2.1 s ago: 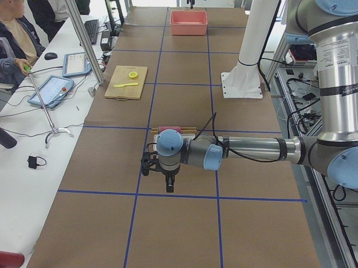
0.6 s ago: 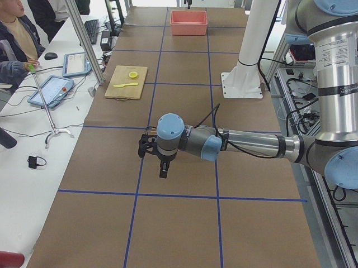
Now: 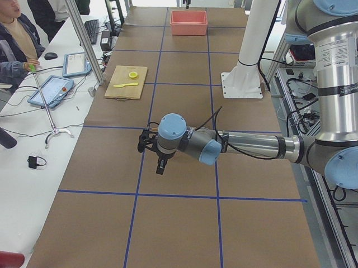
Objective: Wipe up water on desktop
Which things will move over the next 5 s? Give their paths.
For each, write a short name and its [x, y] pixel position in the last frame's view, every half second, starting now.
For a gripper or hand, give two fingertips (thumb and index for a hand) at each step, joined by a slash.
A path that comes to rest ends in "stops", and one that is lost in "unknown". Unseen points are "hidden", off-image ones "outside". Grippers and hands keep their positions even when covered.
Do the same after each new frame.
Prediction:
hand on the right: [35, 61]/[39, 64] [35, 61]/[38, 64] [34, 61]/[37, 63] [33, 62]/[36, 64] [34, 63]/[38, 65] [34, 64]/[38, 67] [34, 65]/[38, 68] [35, 60]/[39, 62] [37, 55]/[41, 57] [38, 51]/[43, 51] [38, 50]/[43, 51]
robot's left gripper: [160, 170]/[165, 151] [160, 168]/[165, 150] [159, 158]/[163, 140] [167, 141]/[166, 125] [171, 137]/[170, 122] [170, 138]/[168, 125] [170, 138]/[168, 127] [169, 137]/[168, 126] [169, 136]/[168, 126] [169, 133]/[169, 130] [169, 132]/[169, 129]

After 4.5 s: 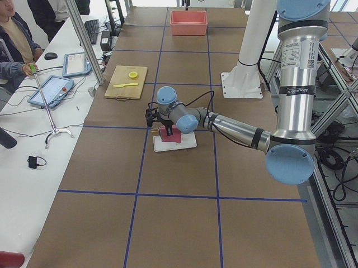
pink cloth: [171, 134] [171, 134] [171, 134] [171, 134] [171, 131] [171, 129] [170, 117] [165, 87] [165, 72] [166, 63] [169, 61]
robot's left gripper: [169, 133]/[169, 130] [169, 132]/[169, 129] [169, 132]/[169, 129] [169, 133]/[169, 129] [169, 133]/[169, 129] [169, 130]/[169, 130] [168, 111]/[168, 110] [165, 78]/[165, 78] [165, 62]/[165, 62] [165, 56]/[165, 55] [169, 54]/[169, 54]
robot's right gripper: [187, 11]/[184, 7] [187, 11]/[184, 7] [188, 11]/[184, 8] [188, 11]/[184, 8] [188, 11]/[184, 8] [188, 12]/[184, 8] [186, 12]/[182, 8] [182, 18]/[177, 15] [180, 34]/[175, 32] [184, 48]/[178, 46] [185, 54]/[179, 51]

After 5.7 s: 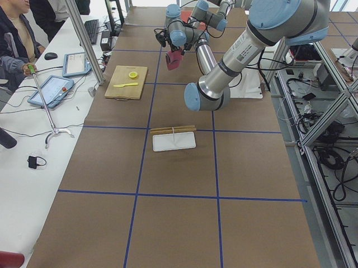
pink cloth: [173, 60] [175, 61] [176, 61] hidden hidden hidden hidden [189, 53] [189, 59] [190, 68] [191, 66]
hand on the left: [29, 65]/[32, 68] [29, 66]/[32, 68] [29, 66]/[32, 69] [29, 66]/[32, 69] [29, 66]/[32, 69] [29, 66]/[32, 69] [29, 66]/[32, 69] [29, 66]/[32, 69] [25, 53]/[31, 55] [20, 31]/[30, 31] [21, 35]/[32, 35]
hand on the right: [41, 47]/[45, 49] [41, 48]/[45, 50] [40, 49]/[45, 50] [40, 49]/[44, 50] [40, 50]/[44, 50] [40, 50]/[44, 50] [40, 49]/[44, 50] [40, 49]/[45, 50] [35, 42]/[41, 43] [27, 31]/[34, 32] [29, 37]/[37, 39]
robot's left gripper: [173, 52]/[173, 52] [174, 52]/[172, 50] [169, 56]/[163, 47] [164, 66]/[157, 55] [164, 71]/[156, 59] [164, 73]/[156, 61] [159, 89]/[154, 76] [152, 117]/[151, 103] [150, 140]/[153, 124] [151, 142]/[154, 126] [152, 143]/[155, 127]
robot's right gripper: [182, 56]/[176, 52] [180, 55]/[179, 54] [182, 58]/[182, 58] [193, 66]/[192, 66] [190, 48]/[190, 48] [190, 48]/[190, 48] [195, 63]/[195, 63] [190, 55]/[190, 55] [188, 44]/[188, 44] [191, 65]/[191, 64] [191, 67]/[191, 67]

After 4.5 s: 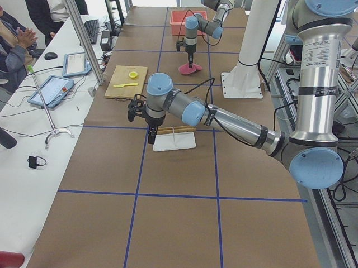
pink cloth: [190, 69] [191, 66] [191, 45] [192, 23] [192, 11] [191, 24] stops
hand on the left: [20, 30]/[30, 29] [22, 36]/[32, 35] [26, 41]/[35, 41] [32, 46]/[39, 46] [35, 50]/[42, 49] [35, 50]/[42, 49] [35, 49]/[42, 49] [35, 49]/[42, 49] [35, 50]/[41, 50] [35, 53]/[41, 54] [35, 51]/[41, 51]
hand on the right: [26, 30]/[34, 31] [29, 37]/[37, 40] [32, 42]/[40, 44] [36, 45]/[42, 47] [38, 48]/[44, 50] stops
robot's left gripper: [151, 142]/[154, 126] [152, 143]/[155, 127] [154, 145]/[157, 128] [159, 147]/[161, 130] [160, 148]/[161, 131] [161, 156]/[164, 138] [172, 178]/[176, 159] [178, 189]/[180, 169] [184, 197]/[184, 177] stops
robot's right gripper: [191, 67]/[191, 66] [191, 66]/[191, 65] [190, 35]/[190, 35] [190, 9]/[190, 9] [193, 2]/[192, 0] [194, 3]/outside [194, 2]/outside [193, 2]/outside [192, 1]/outside stops

